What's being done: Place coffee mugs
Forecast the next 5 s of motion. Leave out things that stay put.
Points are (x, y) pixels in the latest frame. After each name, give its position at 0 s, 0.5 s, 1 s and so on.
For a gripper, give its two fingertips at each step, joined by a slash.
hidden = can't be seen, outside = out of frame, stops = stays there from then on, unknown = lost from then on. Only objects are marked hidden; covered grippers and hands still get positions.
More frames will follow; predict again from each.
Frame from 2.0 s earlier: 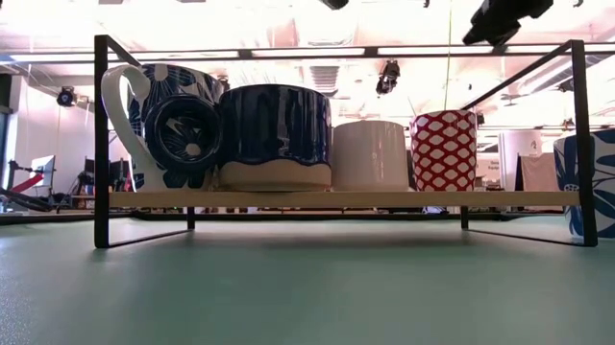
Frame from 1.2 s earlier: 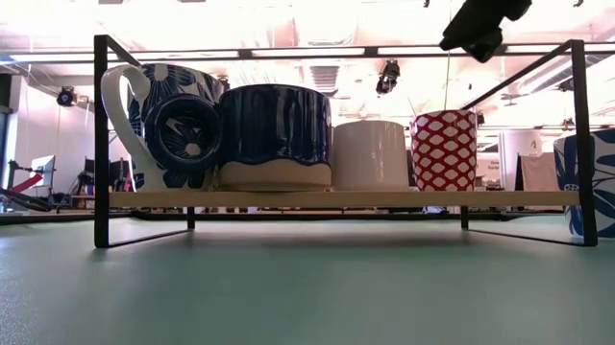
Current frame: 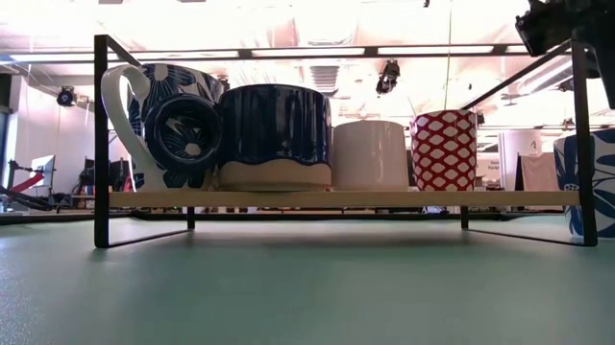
blue and white leaf-patterned mug: (596, 184) (596, 184) (596, 184) (600, 182) (607, 179) (612, 176) hidden hidden hidden (507, 23) (509, 47)
robot's right gripper: outside outside outside outside outside outside outside outside outside outside (503, 19)/(502, 20)

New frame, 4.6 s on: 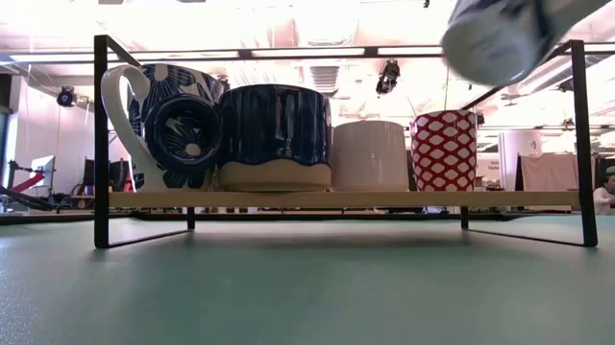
blue and white leaf-patterned mug: (507, 23) (509, 53) (511, 84) (512, 114) (509, 124) (504, 128) (500, 130) stops
robot's right gripper: outside (506, 33)/(506, 34) (523, 78)/(523, 78) (526, 93)/(526, 94) (519, 109)/(518, 110) (514, 110)/(512, 111) (507, 113)/(506, 114) (512, 112)/(510, 114) (510, 112)/(507, 114) (510, 109)/(507, 111) (482, 55)/(479, 60)

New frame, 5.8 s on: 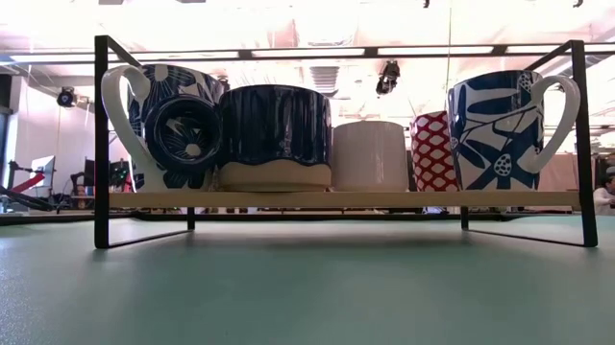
white mug with black lettering: hidden hidden hidden hidden (541, 150) (418, 151) (427, 177) (425, 179) (414, 180) (396, 162) (404, 118)
robot's right gripper: outside outside outside outside (598, 126)/(595, 126) (461, 122)/(453, 125) (466, 65)/(439, 89) (348, 114)/(357, 132) (339, 169)/(351, 180) (352, 168)/(352, 169) (366, 98)/(367, 100)

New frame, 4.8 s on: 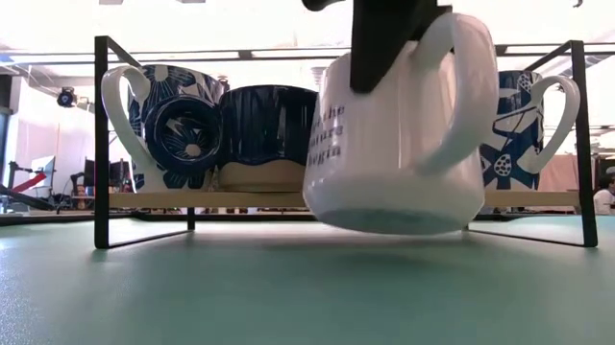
white mug with black lettering: (396, 132) (415, 97) (408, 100) (404, 108) (402, 122) (400, 131) (397, 140) stops
robot's right gripper: (353, 118)/(354, 119) (377, 73)/(378, 74) (382, 95)/(383, 96) (386, 103)/(386, 104) (373, 119)/(374, 120) (372, 135)/(372, 135) (373, 142)/(374, 143) (380, 102)/(382, 109) (395, 34)/(394, 42) (439, 23)/(434, 34) (459, 6)/(453, 17)

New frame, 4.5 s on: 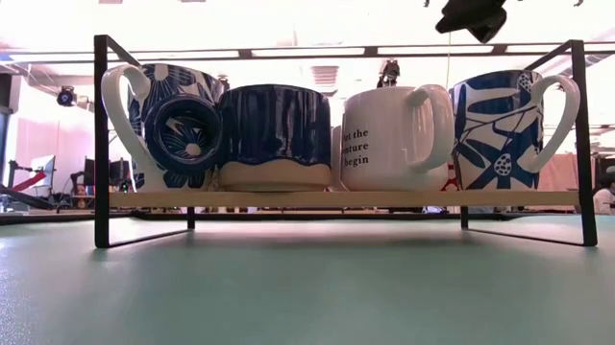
robot's left gripper: outside outside outside outside outside outside outside outside outside (105, 9)/outside (105, 10)/outside
robot's right gripper: (439, 23)/(434, 34) (459, 6)/(453, 17) (474, 19)/(468, 28) (487, 48)/(482, 56) (490, 54)/(484, 62) (489, 59)/(483, 66) stops

